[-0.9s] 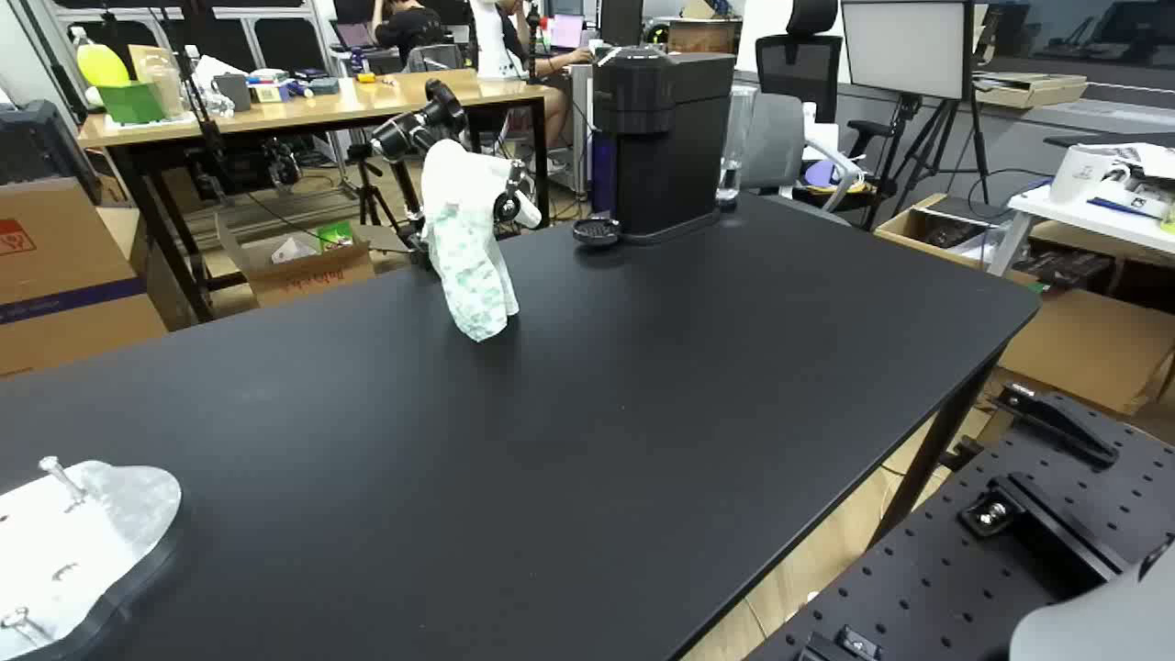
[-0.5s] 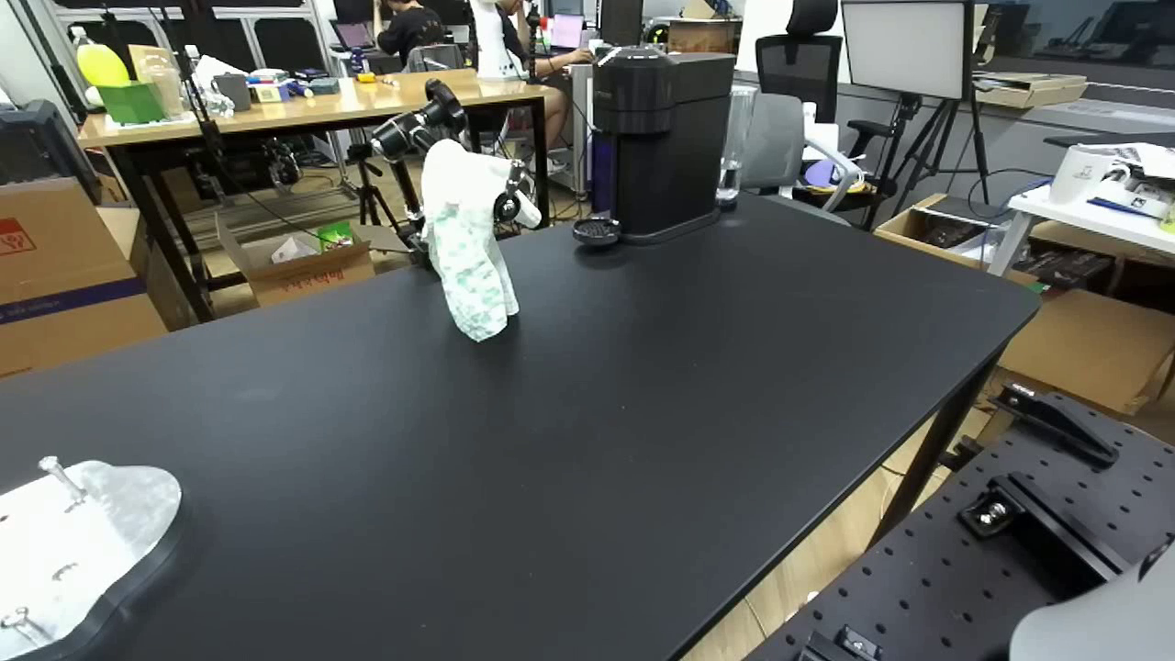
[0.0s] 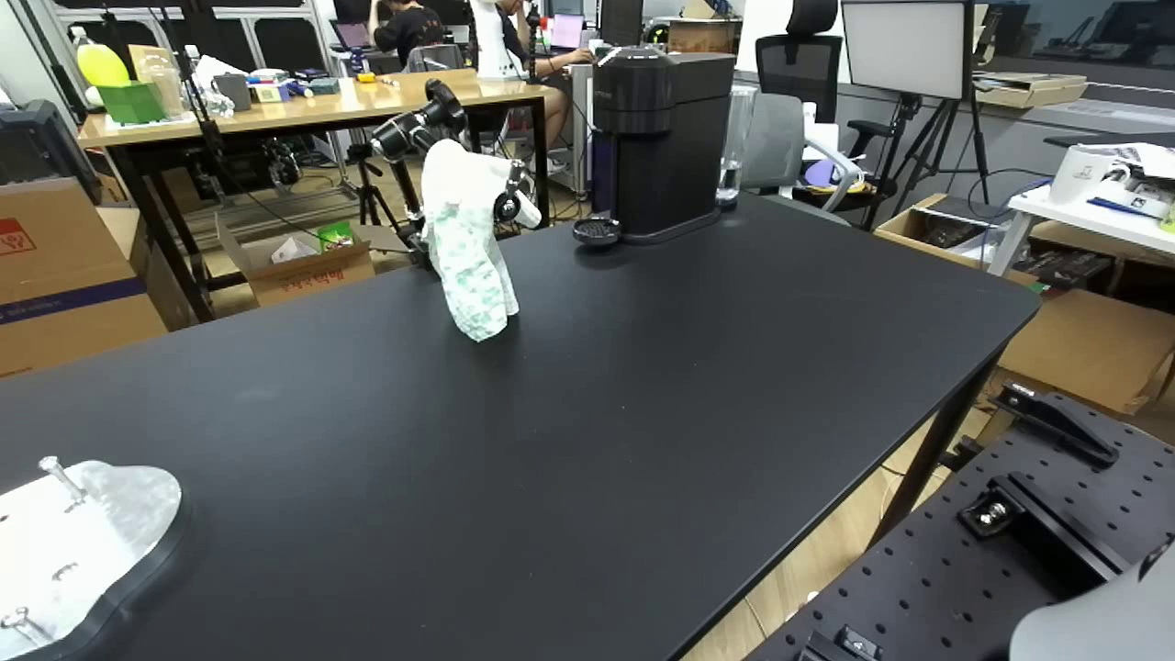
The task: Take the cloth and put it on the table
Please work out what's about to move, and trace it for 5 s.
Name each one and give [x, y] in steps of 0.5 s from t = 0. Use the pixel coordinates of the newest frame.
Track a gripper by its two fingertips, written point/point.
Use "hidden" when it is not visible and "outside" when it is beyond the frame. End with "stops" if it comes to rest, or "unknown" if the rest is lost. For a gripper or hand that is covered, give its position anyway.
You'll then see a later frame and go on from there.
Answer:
black robot gripper: outside outside outside [512, 61]/[572, 54] [507, 98]/[565, 91] [492, 131]/[549, 122] [464, 140]/[523, 129] [456, 146]/[513, 136] [457, 160]/[504, 150] [459, 168]/[488, 159] [464, 154]/[475, 148]

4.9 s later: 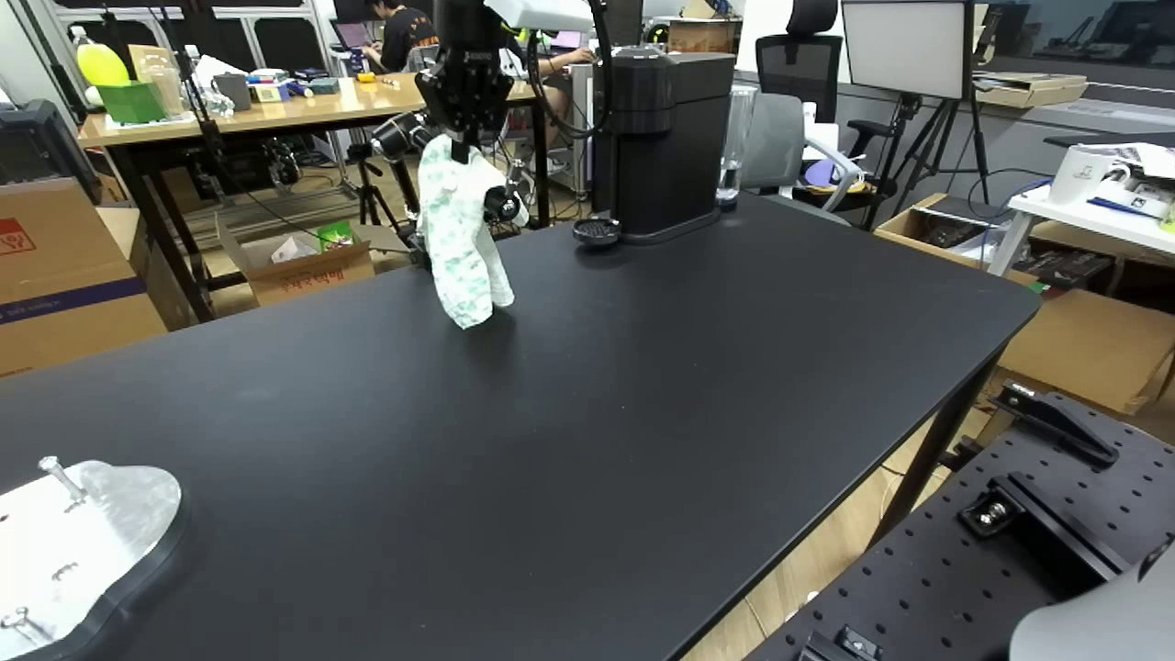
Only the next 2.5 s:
white cloth with green pattern: [464, 226] [472, 203] [487, 185] [551, 193] [596, 223] [627, 272]
black robot gripper: [459, 162]/[470, 156] [478, 132]/[488, 128] [505, 108]/[514, 104] [590, 119]/[599, 116] [639, 136]/[655, 129] [657, 156]/[684, 144]

